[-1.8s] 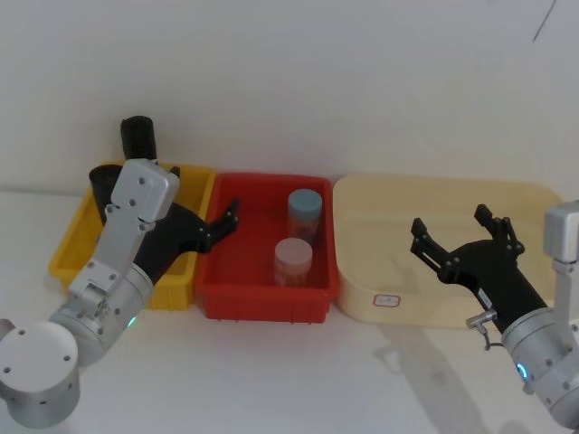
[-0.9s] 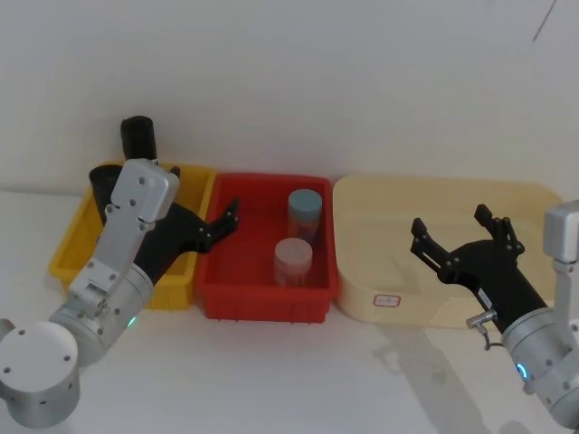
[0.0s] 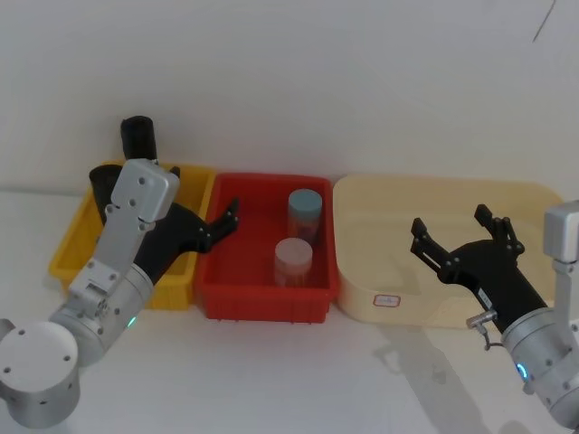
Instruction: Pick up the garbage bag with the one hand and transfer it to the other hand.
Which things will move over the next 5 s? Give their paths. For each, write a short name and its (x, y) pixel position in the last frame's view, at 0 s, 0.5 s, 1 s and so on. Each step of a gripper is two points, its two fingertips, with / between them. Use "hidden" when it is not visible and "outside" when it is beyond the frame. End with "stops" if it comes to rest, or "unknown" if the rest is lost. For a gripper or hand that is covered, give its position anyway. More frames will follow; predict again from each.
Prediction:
left gripper: (175, 170)/(235, 202) (175, 170)/(235, 202) (180, 165)/(239, 196) (158, 164)/(216, 193) (136, 163)/(193, 190) (98, 174)/(157, 200) (70, 188)/(129, 211) (68, 198)/(128, 218) (78, 197)/(136, 218) (94, 196)/(150, 218) (112, 198)/(157, 218)

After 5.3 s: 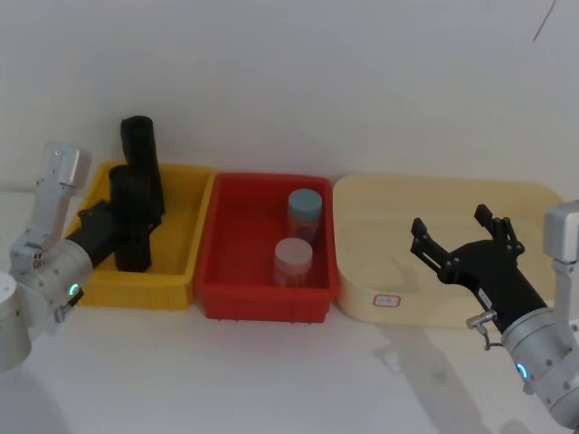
pink-lidded toothpick jar: (293, 263) (293, 263) (293, 263) (293, 263) (293, 263) (293, 263) (293, 263) (293, 262) (294, 262) (294, 261) (295, 248)
right gripper: (418, 222)/(481, 210) (414, 222)/(477, 210) (368, 226)/(425, 210) (311, 230)/(360, 210) (263, 235)/(309, 211) (250, 244)/(294, 214) (258, 253)/(300, 223) (265, 256)/(303, 228) (273, 259)/(306, 234) (277, 261)/(308, 238) (278, 247)/(309, 224)

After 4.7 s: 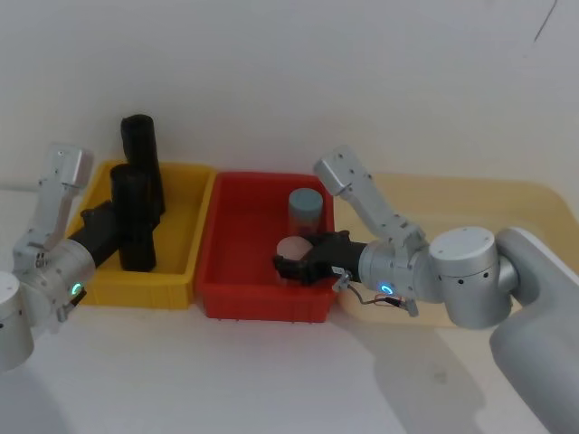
black garbage bag roll: (133, 218) (133, 218) (133, 218) (133, 218) (133, 218) (133, 218) (136, 199) (144, 161) (170, 102) (215, 86) (255, 90)
pink-lidded toothpick jar: (294, 261) (296, 239) (333, 185) (417, 160) (458, 183) (443, 226) (420, 248) stops
left gripper: (125, 200)/(157, 218) (125, 200)/(157, 218) (125, 200)/(157, 218) (125, 200)/(157, 218) (125, 200)/(157, 218) (125, 200)/(157, 218) (127, 179)/(159, 194) (133, 137)/(167, 149) (158, 79)/(195, 89) (206, 63)/(241, 75) (247, 67)/(281, 80)
right gripper: (277, 261)/(308, 238) (279, 238)/(310, 215) (315, 175)/(351, 155) (401, 151)/(442, 134) (443, 173)/(485, 160) (456, 184)/(508, 174) (453, 187)/(512, 176) (453, 187)/(512, 176) (449, 186)/(507, 174) (425, 184)/(480, 167) (400, 185)/(454, 164)

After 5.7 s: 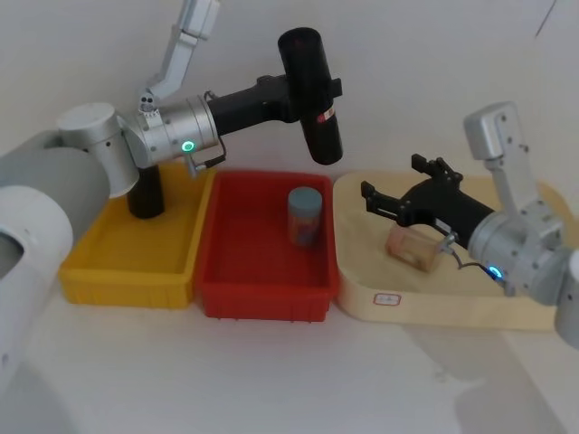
black garbage bag roll: (311, 96) (315, 96) (315, 96) (315, 96) (315, 97) (315, 97) (315, 97) (314, 97) (313, 97) (322, 99) (373, 106)
left gripper: (306, 73)/(337, 87) (309, 73)/(341, 88) (310, 74)/(342, 88) (311, 74)/(342, 88) (311, 74)/(343, 89) (311, 74)/(343, 89) (311, 74)/(343, 89) (311, 74)/(343, 89) (314, 74)/(345, 90) (318, 73)/(347, 92) (319, 73)/(348, 93)
right gripper: (365, 186)/(416, 160) (342, 172)/(391, 143) (325, 165)/(372, 132) (308, 158)/(354, 120) (294, 151)/(339, 111) (292, 148)/(339, 111) (294, 144)/(338, 115) (298, 139)/(334, 121) (300, 137)/(332, 123) (312, 139)/(344, 124) (372, 144)/(401, 126)

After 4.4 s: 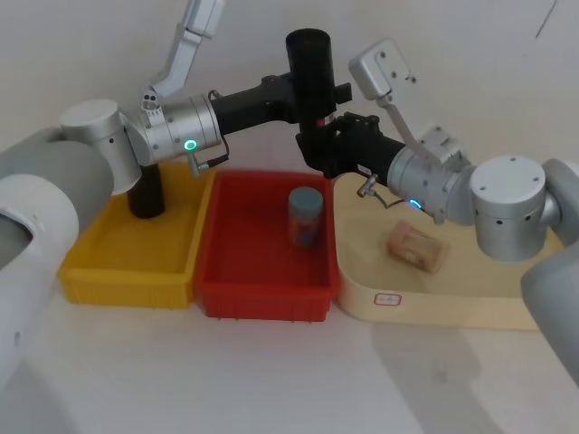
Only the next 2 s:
black garbage bag roll: (312, 98) (363, 105) (413, 112) (467, 220) (472, 242)
pink-lidded toothpick jar: (418, 246) (418, 246) (418, 246) (409, 252) (408, 254)
right gripper: (300, 137)/(332, 124) (360, 143)/(390, 126) (420, 148)/(448, 128) (480, 176)/(513, 165) (492, 192)/(535, 182)

